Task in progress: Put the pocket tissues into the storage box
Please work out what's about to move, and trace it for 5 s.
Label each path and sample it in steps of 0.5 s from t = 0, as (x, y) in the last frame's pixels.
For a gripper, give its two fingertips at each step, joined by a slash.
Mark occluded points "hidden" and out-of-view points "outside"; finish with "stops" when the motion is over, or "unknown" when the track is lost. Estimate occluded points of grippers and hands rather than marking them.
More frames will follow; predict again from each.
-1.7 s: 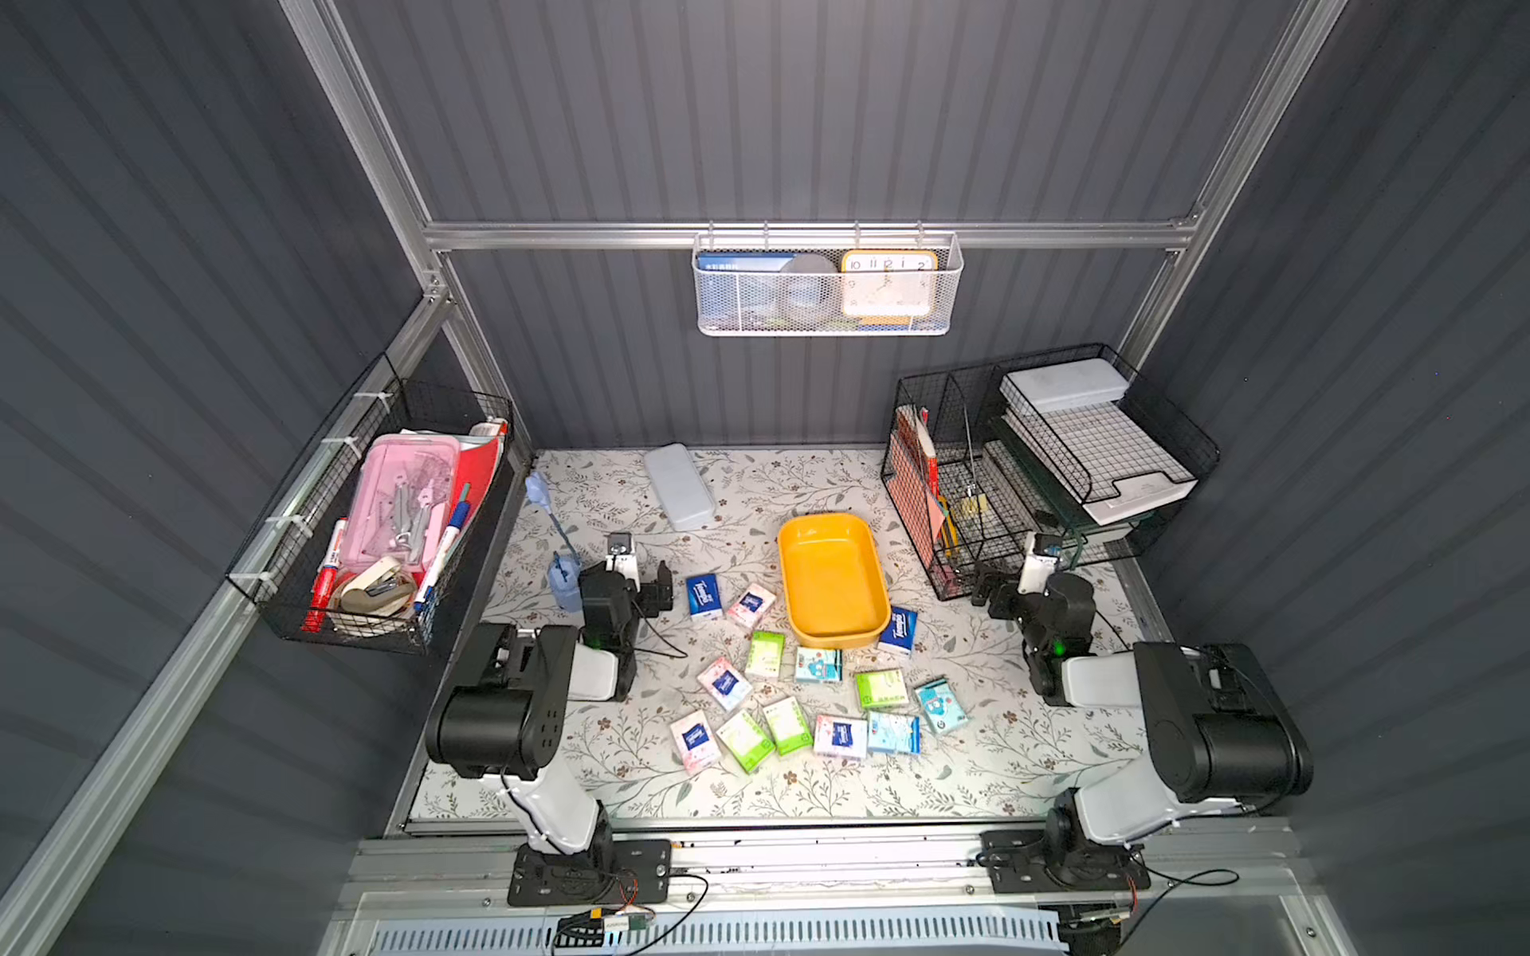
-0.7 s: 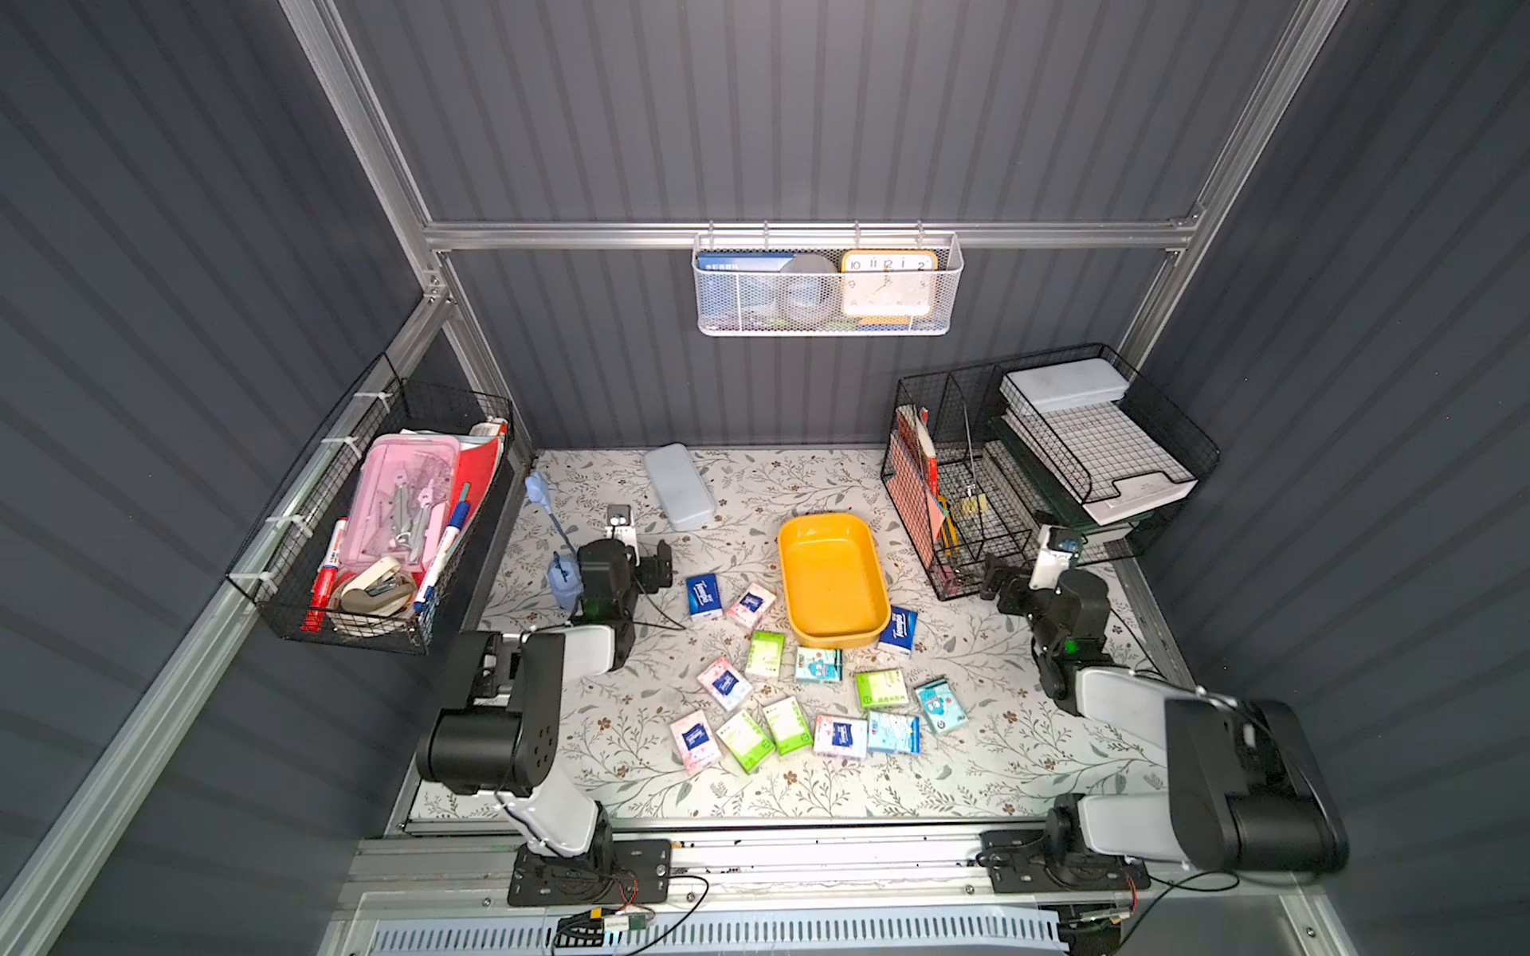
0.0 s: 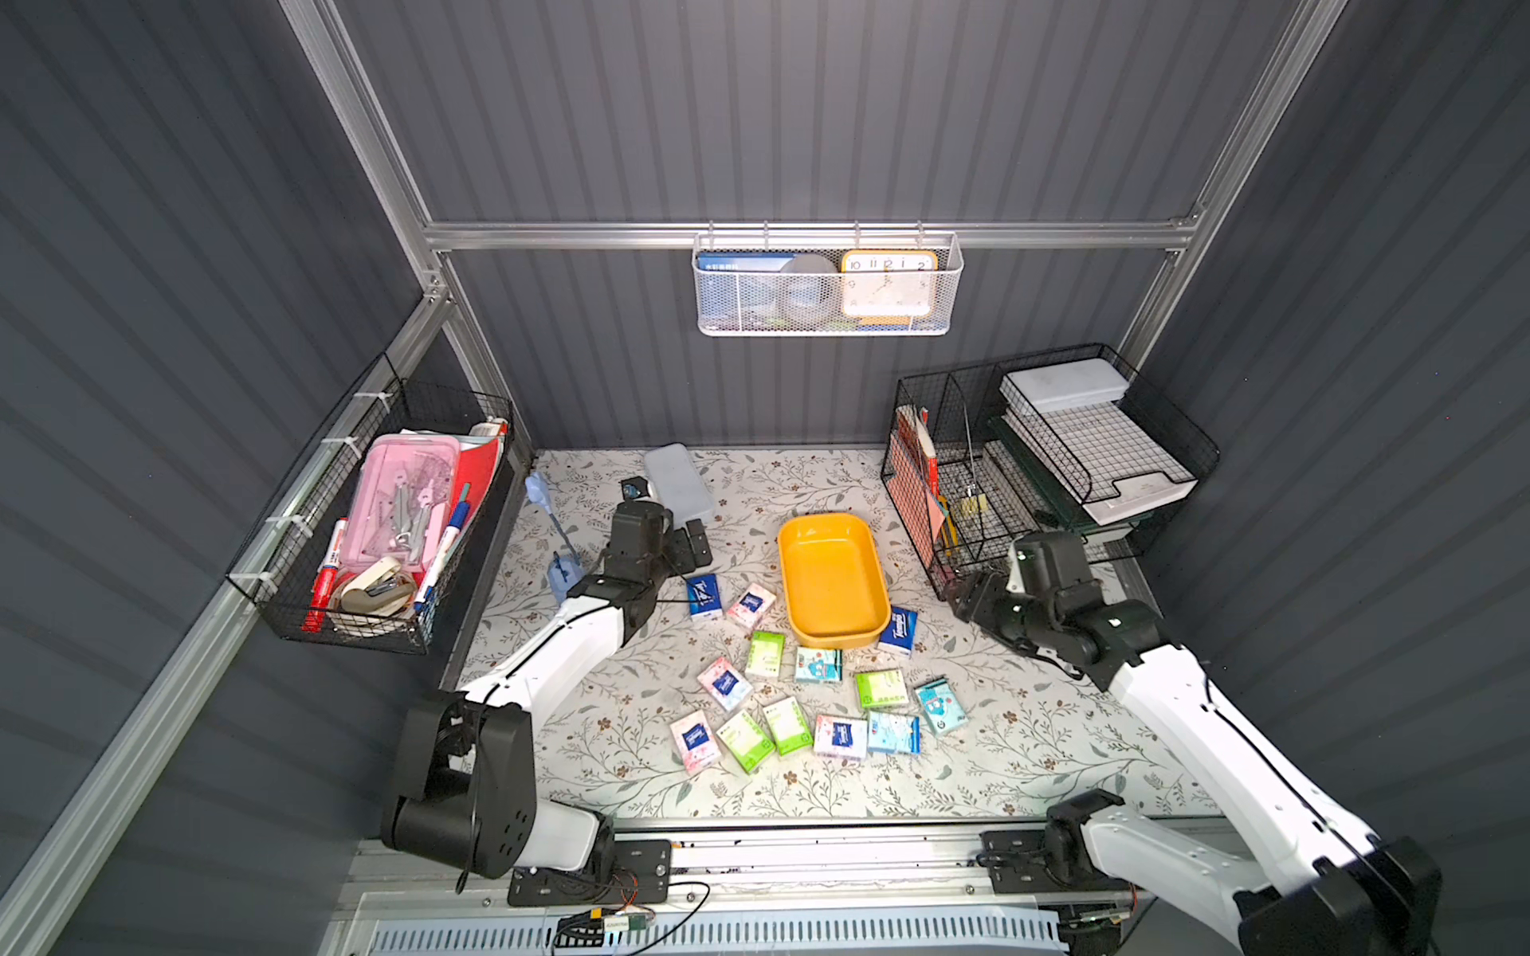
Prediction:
dark blue tissue pack: (896, 631) (896, 631) (896, 633) (899, 636) (905, 615) (886, 578) (846, 553) stops
robot's left gripper: (645, 543)/(699, 531) (660, 573)/(712, 559) (658, 579)/(710, 564) (657, 580)/(710, 565) (656, 581)/(709, 566) (659, 588)/(711, 572) (658, 594)/(710, 577) (657, 597)/(710, 581) (656, 599)/(708, 583) (656, 586)/(709, 570) (669, 582)/(720, 566)
robot's right gripper: (952, 595)/(986, 614) (909, 631)/(936, 645) (880, 628)/(919, 637) (882, 623)/(917, 629) (895, 624)/(920, 627) (872, 552)/(896, 553) (828, 544)/(851, 543) (827, 550)/(850, 548) (821, 541)/(852, 538) (848, 541)/(885, 538) (915, 645)/(953, 639)

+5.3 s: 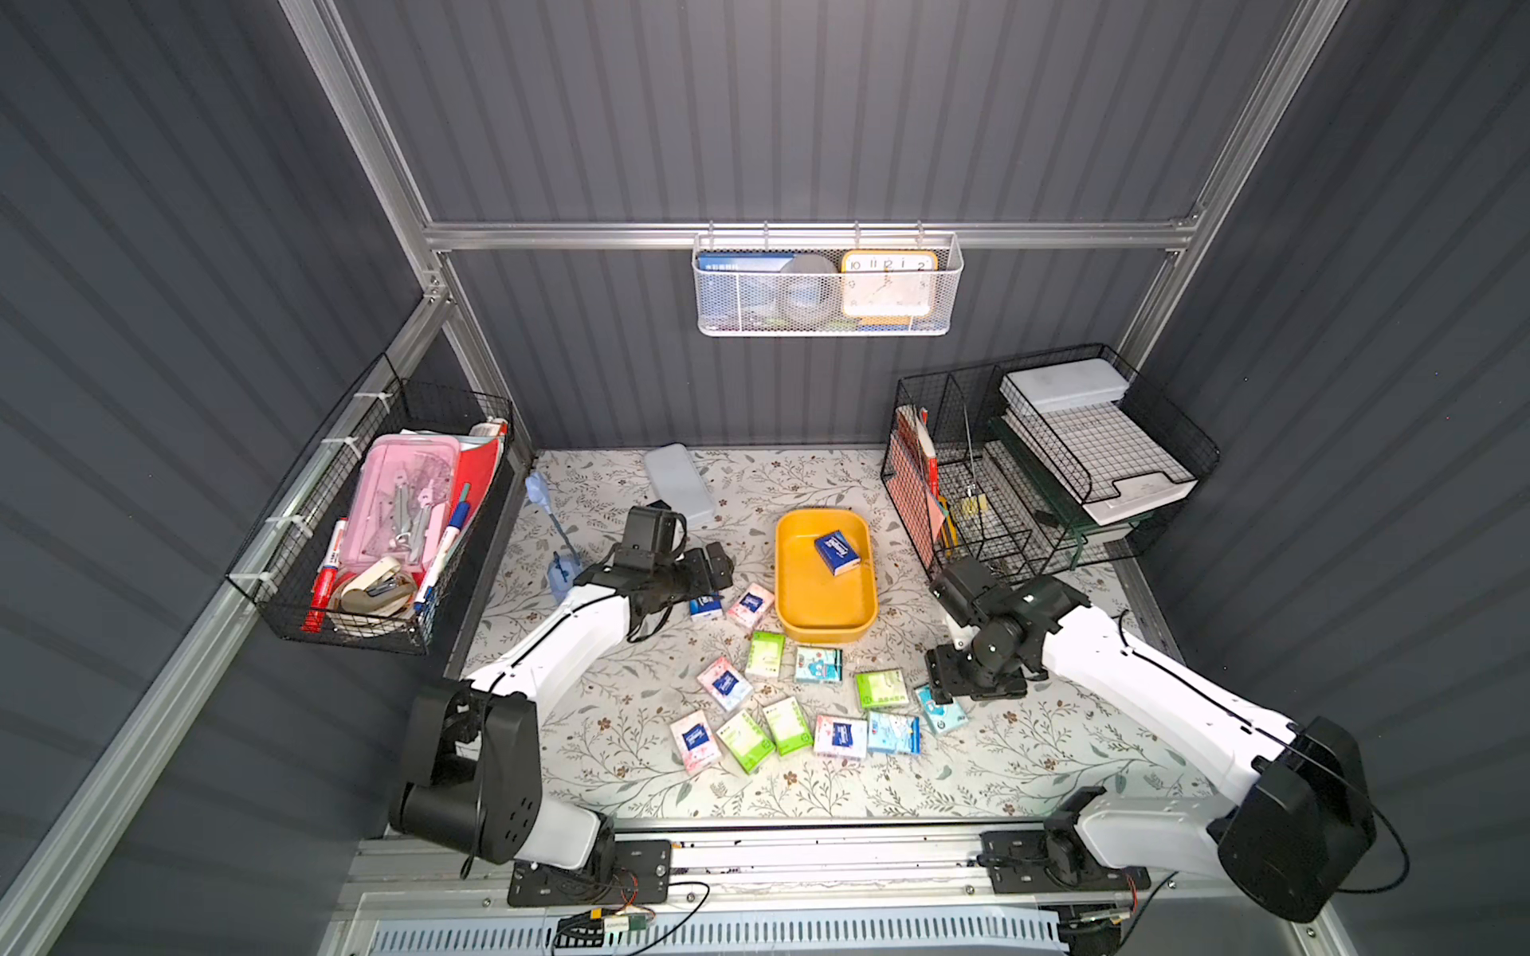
teal tissue pack: (940, 703) (940, 703) (940, 703) (945, 702) (951, 676) (896, 596) (847, 557) (842, 552) stops
robot's right gripper: (933, 694)/(978, 688) (914, 702)/(967, 693) (916, 714)/(962, 706) (924, 710)/(956, 705) (930, 681)/(959, 676) (876, 591)/(904, 588) (830, 555)/(856, 553) (826, 551)/(852, 548) (821, 551)/(854, 547) (827, 535)/(869, 529) (872, 611)/(913, 603)

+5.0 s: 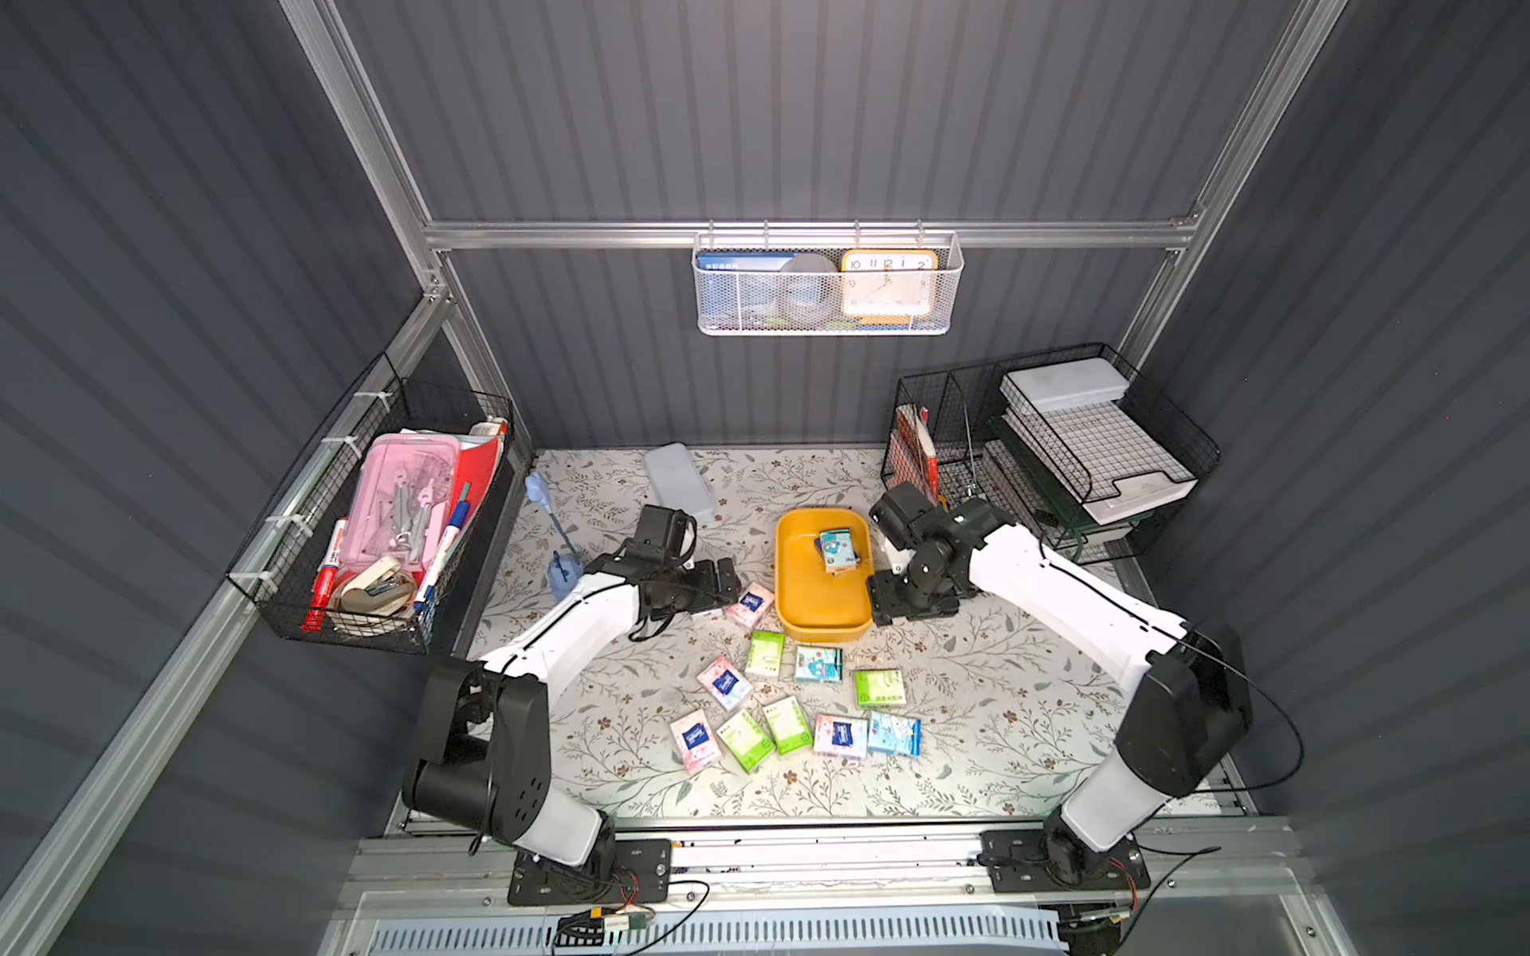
teal tissue pack: (818, 664) hidden (818, 664) (819, 665) (821, 667) (832, 665) (833, 626) (819, 568) (813, 547) (804, 545) (801, 544)
robot's left gripper: (686, 599)/(737, 588) (692, 600)/(742, 587) (685, 598)/(736, 582) (681, 598)/(732, 581) (681, 598)/(731, 581) (667, 595)/(718, 576) (654, 591)/(706, 572) (649, 603)/(703, 586) stops
robot's right gripper: (874, 619)/(914, 611) (839, 682)/(875, 661) (798, 681)/(830, 648) (803, 685)/(829, 645) (803, 678)/(822, 647) (814, 673)/(827, 655) (816, 641)/(833, 627) (802, 543)/(823, 539) (795, 534)/(816, 534) (785, 531)/(817, 531) (796, 507)/(833, 507)

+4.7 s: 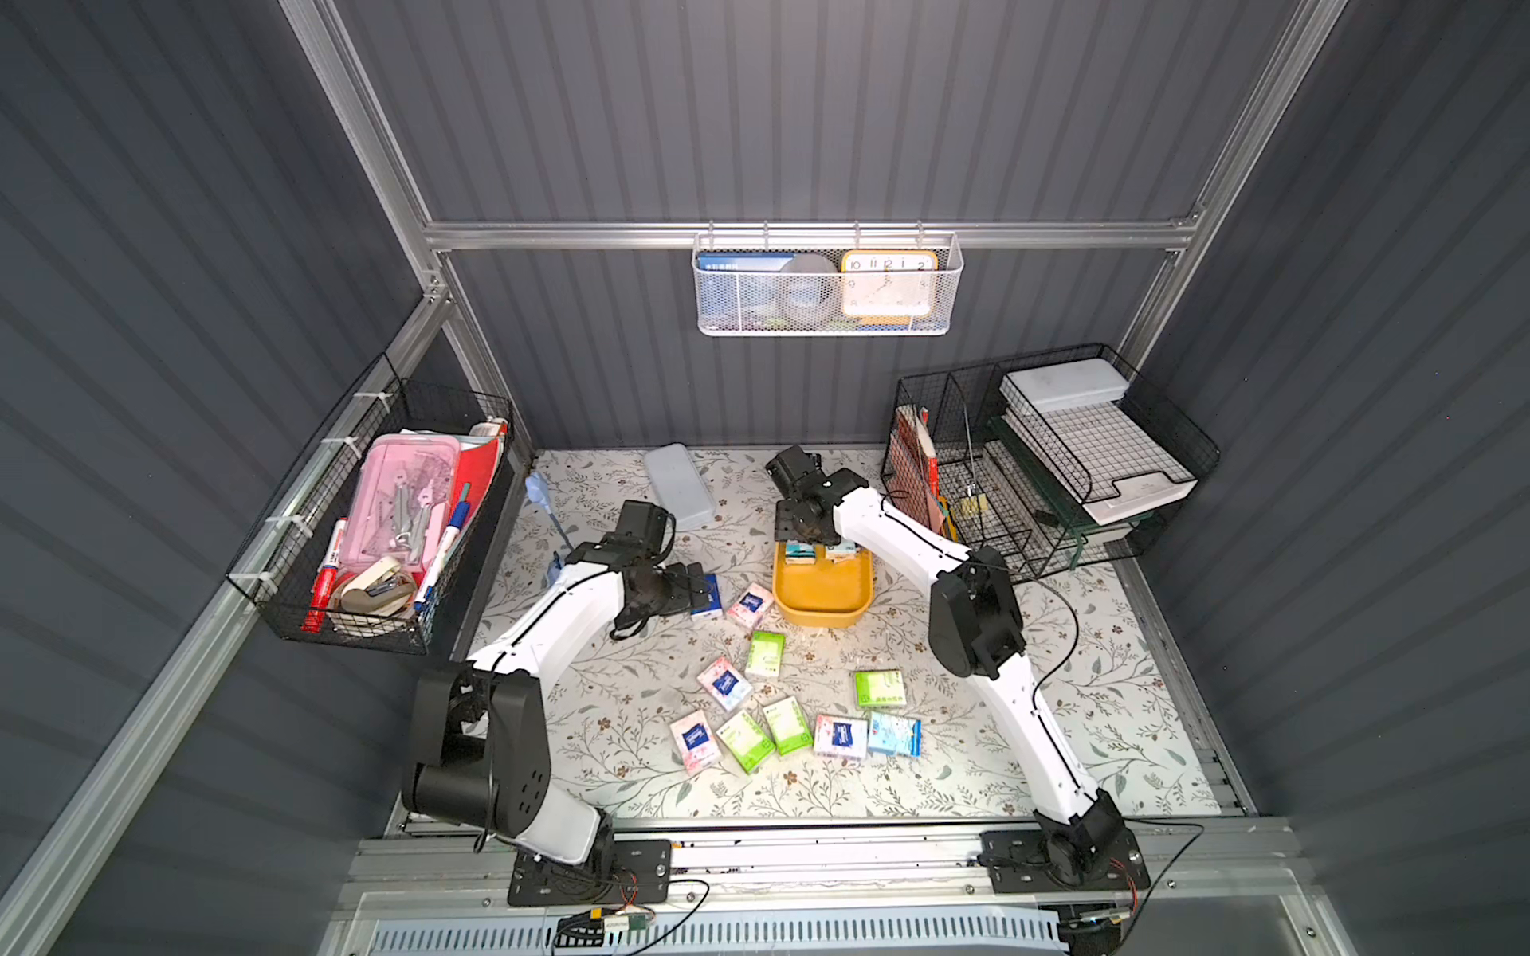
dark blue tissue pack: (703, 595) (703, 595) (703, 595) (702, 594) (700, 593) hidden hidden (803, 538) stops
robot's left gripper: (646, 611)/(700, 597) (661, 606)/(706, 598) (673, 599)/(717, 593) (684, 605)/(723, 599) (694, 598)/(710, 596) (732, 523)/(749, 521) (797, 534)/(813, 534) (794, 543)/(810, 543) (789, 533)/(819, 534) (762, 514)/(807, 518) (732, 577)/(780, 593)
robot's right gripper: (786, 529)/(820, 529) (808, 502)/(848, 502) (848, 570)/(889, 570) (858, 575)/(900, 575) (862, 574)/(904, 574) (900, 582)/(942, 585) (919, 582)/(961, 589) (916, 586)/(957, 593) (911, 588)/(952, 595) (900, 581)/(940, 588) (893, 580)/(932, 588)

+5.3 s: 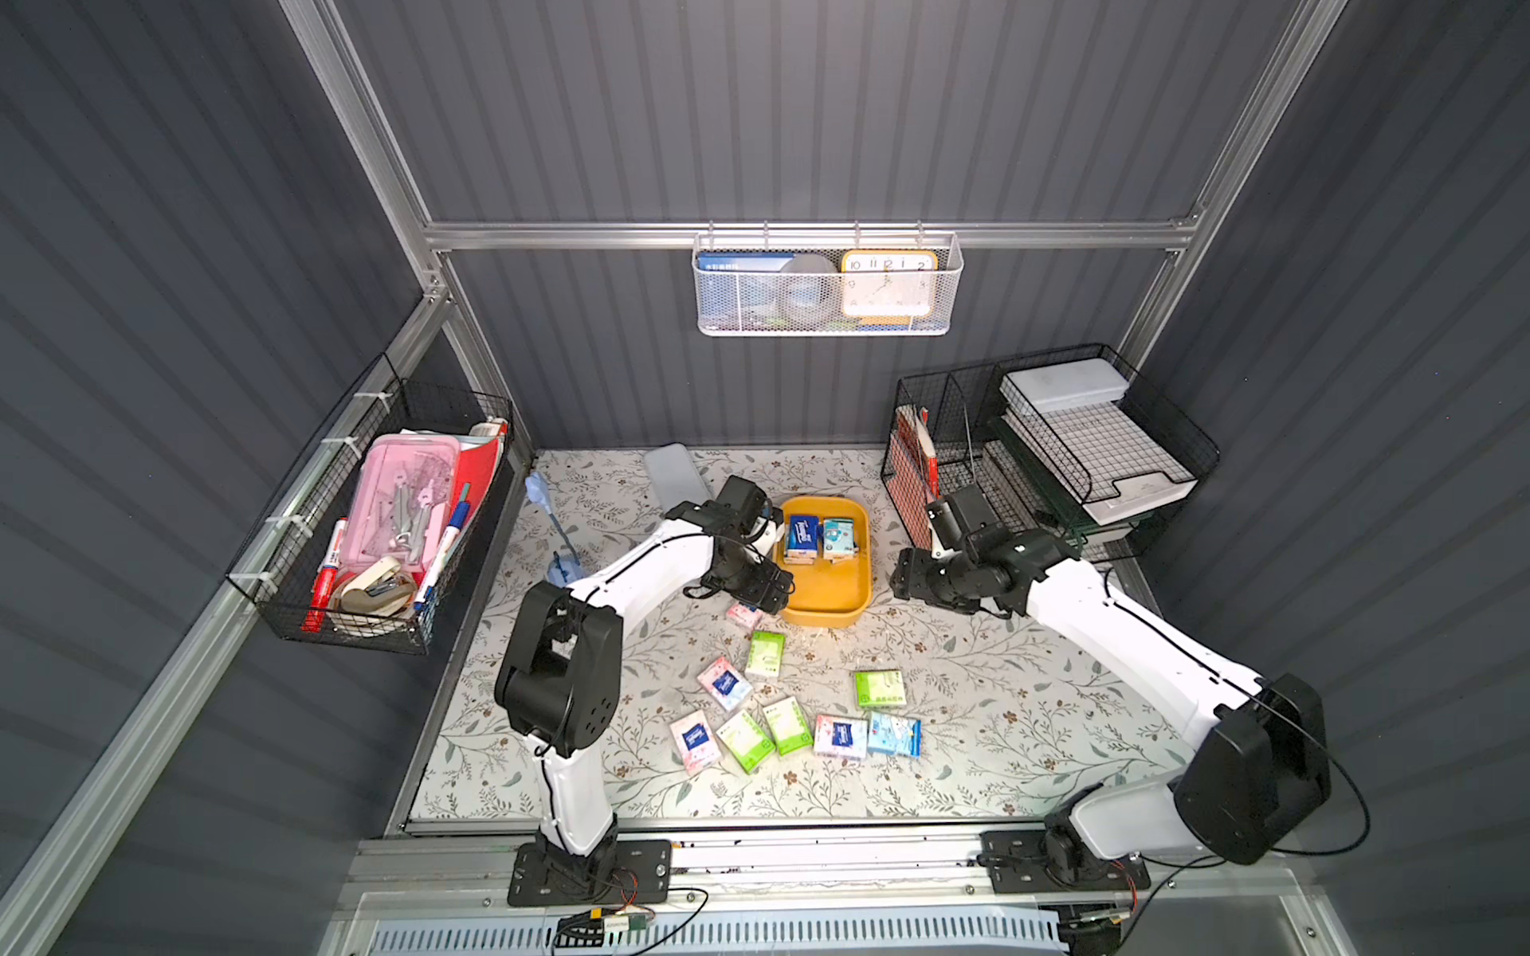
pink tissue pack: (751, 605) hidden (750, 605) (748, 605) (744, 605) (749, 566) (792, 568) (812, 576) stops
robot's left gripper: (739, 585)/(783, 603) (728, 613)/(770, 635) (734, 599)/(776, 620) (738, 603)/(769, 619) (742, 609)/(757, 617) (739, 564)/(757, 567) (802, 561)/(822, 560) (800, 581)/(820, 581) (791, 582)/(826, 581) (788, 560)/(827, 557) (719, 542)/(759, 533)
robot's right gripper: (893, 582)/(932, 589) (889, 588)/(928, 596) (886, 589)/(925, 596) (886, 589)/(925, 597) (886, 589)/(925, 596) (887, 587)/(926, 594) (887, 585)/(926, 592) (891, 587)/(930, 595) (890, 592)/(929, 599) (876, 641)/(920, 642) (859, 674)/(913, 666)

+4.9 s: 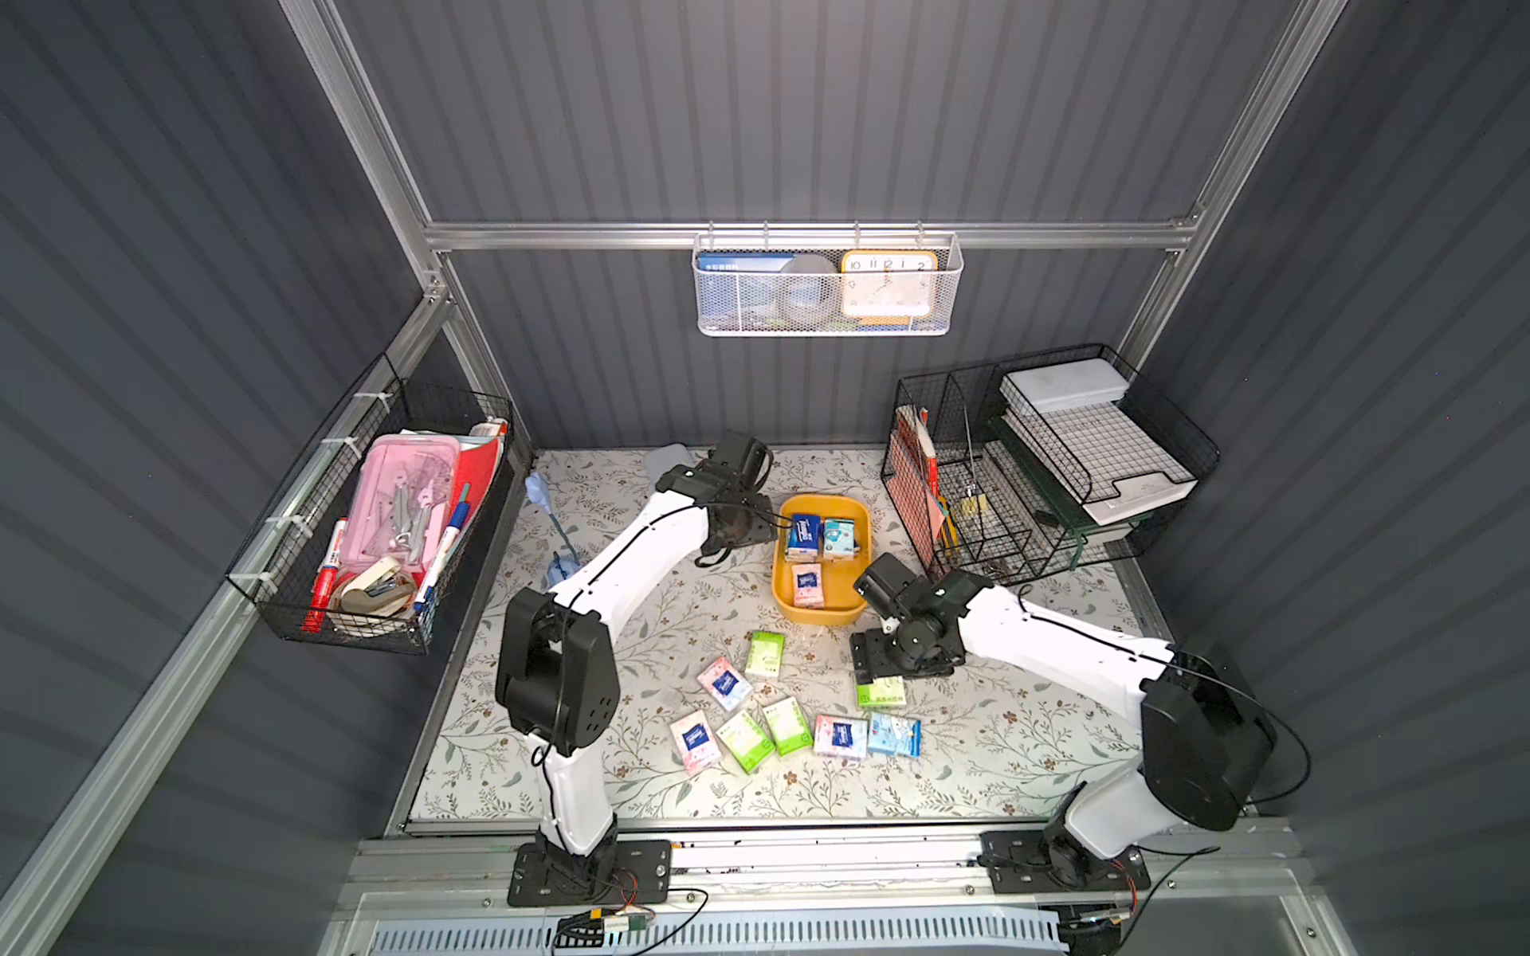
green tissue pack: (880, 688) (880, 688) (880, 688) (883, 682) (878, 649) (835, 597) (816, 584) stops
robot's left gripper: (726, 538)/(765, 529) (715, 562)/(755, 554) (714, 558)/(754, 549) (710, 554)/(750, 545) (705, 554)/(745, 544) (682, 576)/(721, 562) (658, 586)/(697, 570) (657, 590)/(695, 574) (655, 592)/(697, 577) (708, 613)/(755, 609) (735, 641)/(785, 646)
robot's right gripper: (860, 671)/(913, 664) (857, 683)/(911, 674) (854, 691)/(903, 683) (859, 684)/(897, 678) (848, 658)/(882, 636) (810, 610)/(837, 585) (796, 587)/(814, 557) (796, 597)/(813, 563) (793, 584)/(817, 549) (821, 573)/(864, 554) (866, 590)/(916, 589)

